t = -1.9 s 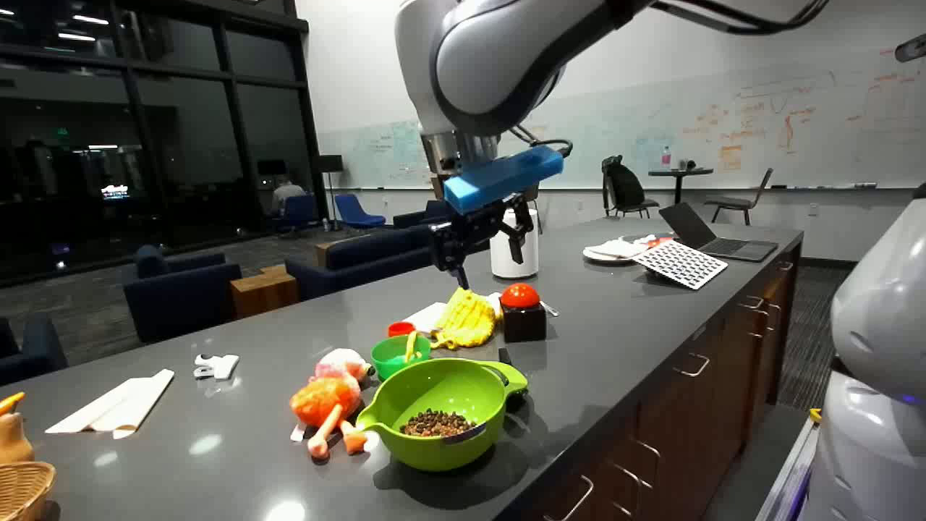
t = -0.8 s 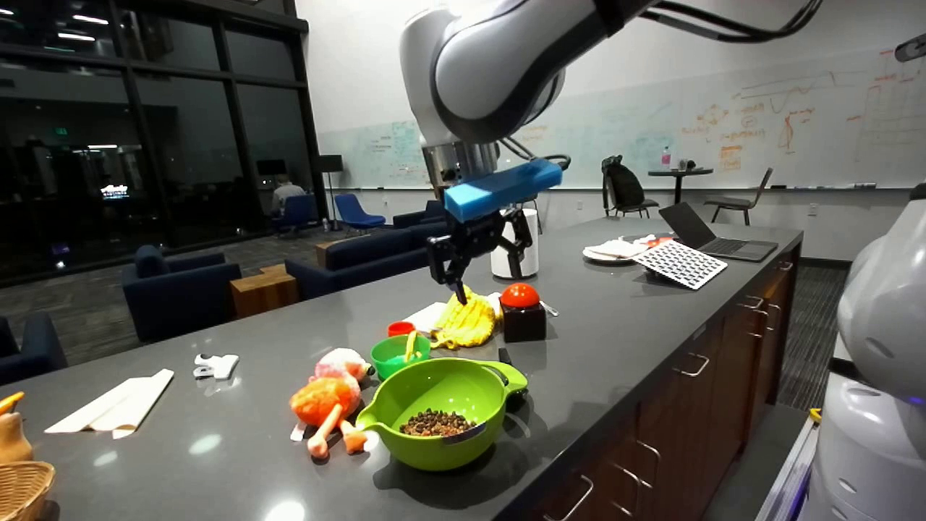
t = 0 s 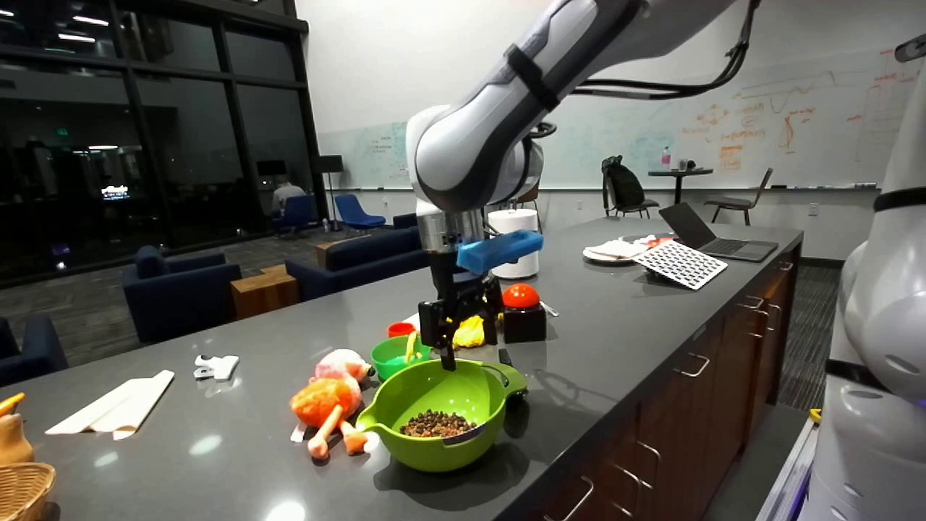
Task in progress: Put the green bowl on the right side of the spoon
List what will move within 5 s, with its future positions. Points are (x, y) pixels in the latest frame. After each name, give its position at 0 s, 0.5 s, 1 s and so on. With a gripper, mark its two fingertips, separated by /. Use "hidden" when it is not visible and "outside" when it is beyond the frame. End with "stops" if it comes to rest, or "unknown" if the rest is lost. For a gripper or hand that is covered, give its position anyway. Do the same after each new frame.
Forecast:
large green bowl with handle: (441, 412) (441, 412) (441, 412) (441, 412) (441, 412) (441, 412) (441, 409) (433, 407) (435, 383) (468, 340) (527, 290)
gripper: (490, 344)/(452, 367) (466, 348)/(437, 374) (463, 347)/(439, 376) (467, 347)/(444, 375) (467, 344)/(445, 369) (473, 366)/(450, 386) (476, 393)/(463, 403) (467, 391)/(463, 394) (471, 371)/(468, 373) (495, 324)/(492, 325) (563, 284)/(559, 285)

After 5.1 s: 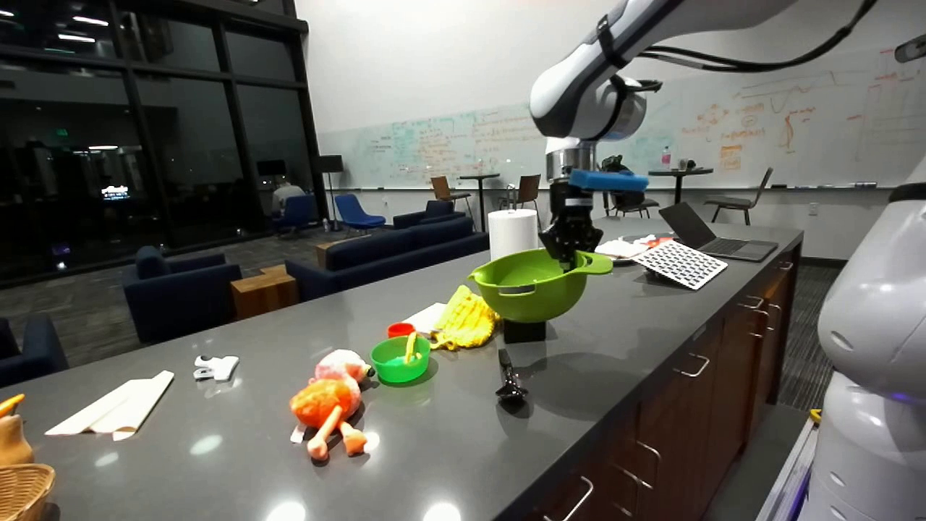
large green bowl with handle: (535, 284) (575, 295) (609, 305) (606, 305) (610, 322) (612, 332) stops
gripper: (574, 283)/(570, 283) (641, 293)/(636, 293) (651, 317)/(646, 316) (647, 323)/(642, 322) (649, 340)/(644, 338) (654, 355)/(649, 353) (656, 351)/(637, 345) (674, 339)/(633, 332) (689, 283)/(643, 290) (591, 255)/(551, 265) (500, 277)/(464, 291)

